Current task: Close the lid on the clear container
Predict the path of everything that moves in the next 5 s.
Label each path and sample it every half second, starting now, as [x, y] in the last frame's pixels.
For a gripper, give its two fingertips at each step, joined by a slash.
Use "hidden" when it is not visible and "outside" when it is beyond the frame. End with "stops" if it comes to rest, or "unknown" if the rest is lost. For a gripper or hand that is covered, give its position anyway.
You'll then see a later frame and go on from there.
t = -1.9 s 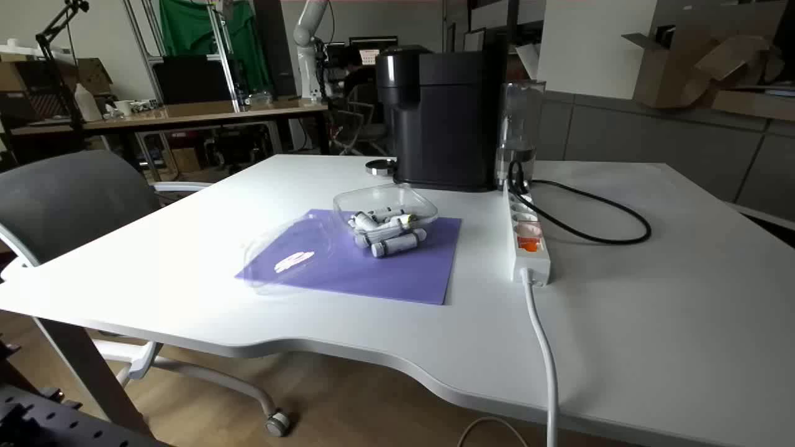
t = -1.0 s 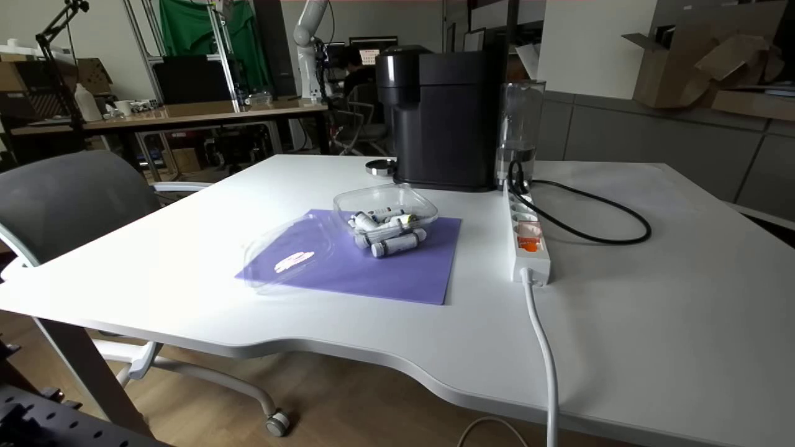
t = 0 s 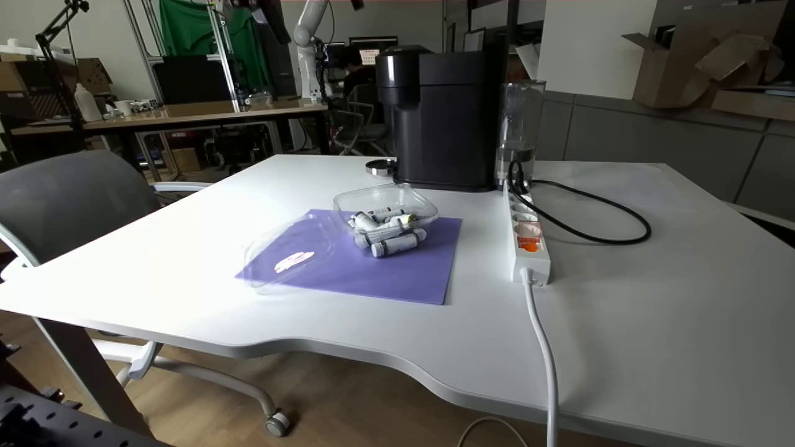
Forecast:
gripper: [357, 5]/[290, 39] [337, 123]/[269, 142] [322, 137]/[258, 149] [327, 152]/[281, 149] [319, 185]/[285, 170] [314, 192]/[285, 171] [291, 231]/[271, 203] [292, 231]/[272, 202] [307, 240]/[287, 211] [306, 249]/[287, 219] [288, 242]/[268, 209]

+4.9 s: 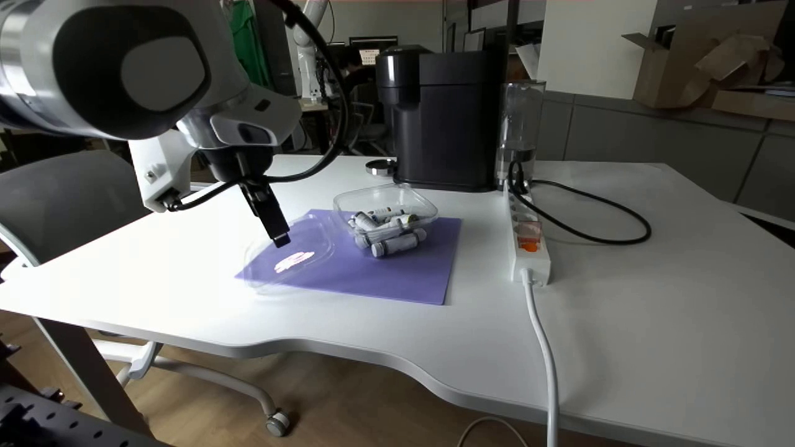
clear plastic lid: [289, 253] [289, 253] [289, 253] [289, 255] [289, 256] [289, 254] [289, 253] [289, 252] [290, 250] [293, 230] [296, 207]
gripper: [285, 240]/[265, 208] [293, 263]/[281, 229] [297, 266]/[285, 232] [301, 269]/[287, 235] [297, 271]/[281, 236] [297, 272]/[283, 236] [302, 273]/[289, 237] [301, 274]/[287, 238] [301, 268]/[285, 232] [304, 256]/[286, 220] [323, 209]/[303, 174]

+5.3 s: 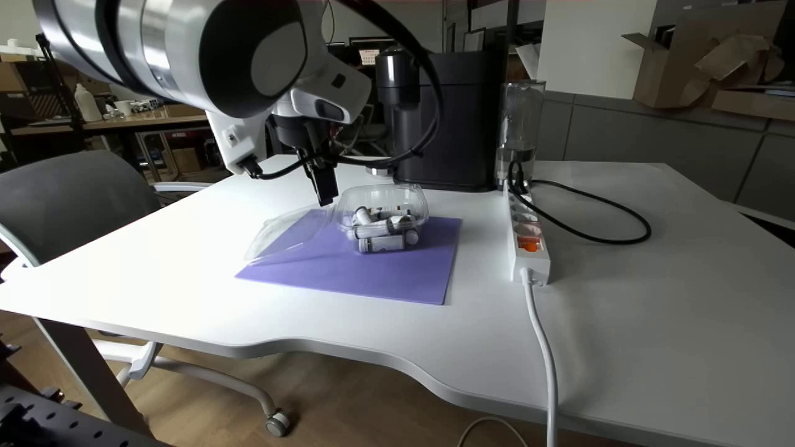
gripper: [329, 201]/[309, 164] [337, 201]/[309, 167] [304, 217]/[278, 182] [309, 204]/[285, 170] [315, 193]/[298, 157] [316, 193]/[300, 158] [316, 193]/[300, 158] [283, 223]/[273, 186] [268, 236]/[258, 199] [282, 250]/[272, 213] [289, 253]/[279, 217]

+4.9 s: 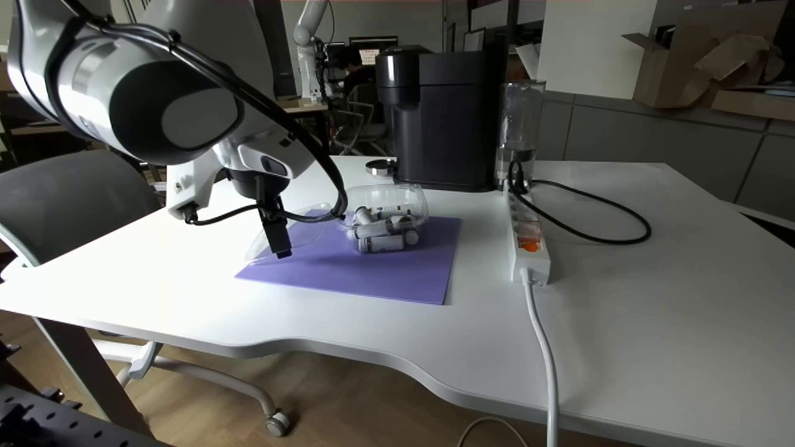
clear plastic lid: [289, 233] [293, 224] [293, 221] [293, 221] [293, 221] [293, 221] [293, 221] [294, 216] [297, 216] [335, 168] [339, 175]
gripper: [288, 253]/[278, 217] [290, 247]/[279, 212] [275, 241]/[266, 206] [255, 250]/[253, 213] [258, 253]/[256, 216] [259, 253]/[258, 217] [259, 253]/[258, 217] [284, 242]/[282, 207] [291, 238]/[289, 204] [301, 173]/[297, 141] [325, 121]/[320, 88]

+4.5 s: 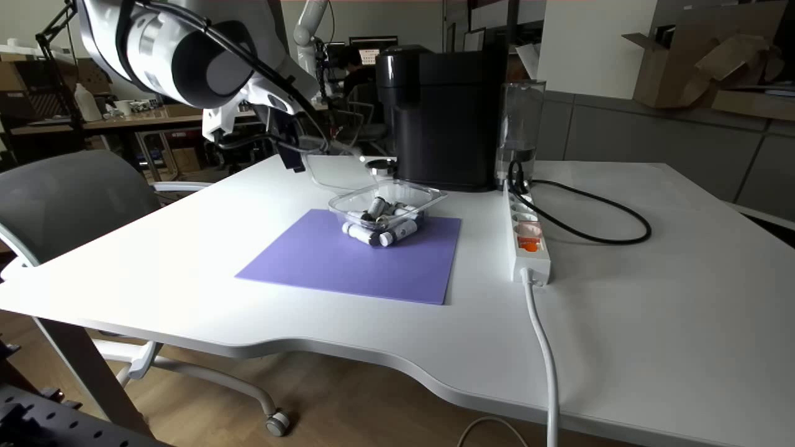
clear plastic lid: [338, 165] [339, 176] [341, 186] [342, 195] [342, 195] [343, 195] stops
gripper: [302, 168]/[298, 136] [326, 118]/[321, 85] [330, 119]/[326, 87] [303, 201]/[305, 169] [299, 217]/[302, 185] [315, 205]/[316, 173] [310, 209]/[311, 177] [311, 208]/[313, 177] [316, 210]/[317, 194] [308, 213]/[311, 192] [315, 212]/[320, 180]

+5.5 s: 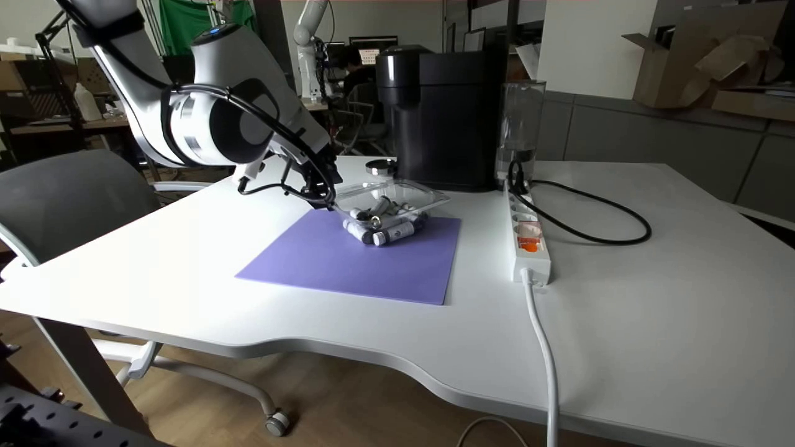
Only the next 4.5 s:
clear plastic lid: [355, 190] [355, 192] [340, 188] [325, 194] [314, 206] [330, 221] [338, 238] [335, 246] stops
clear container with small tubes: [388, 211] [388, 211] [376, 207] [371, 205] [381, 207] [415, 213] [431, 217] stops
purple mat: [360, 255] [360, 255] [359, 253] [359, 252] [360, 252] [371, 257] [379, 263] stops
gripper: [335, 207]/[338, 182] [339, 206]/[340, 197] [330, 191]/[330, 189] [310, 193]/[309, 191] [314, 214]/[313, 213] [348, 228]/[346, 225] [371, 256]/[360, 229] [380, 256]/[368, 209] [356, 273]/[346, 225] [343, 270]/[330, 221]

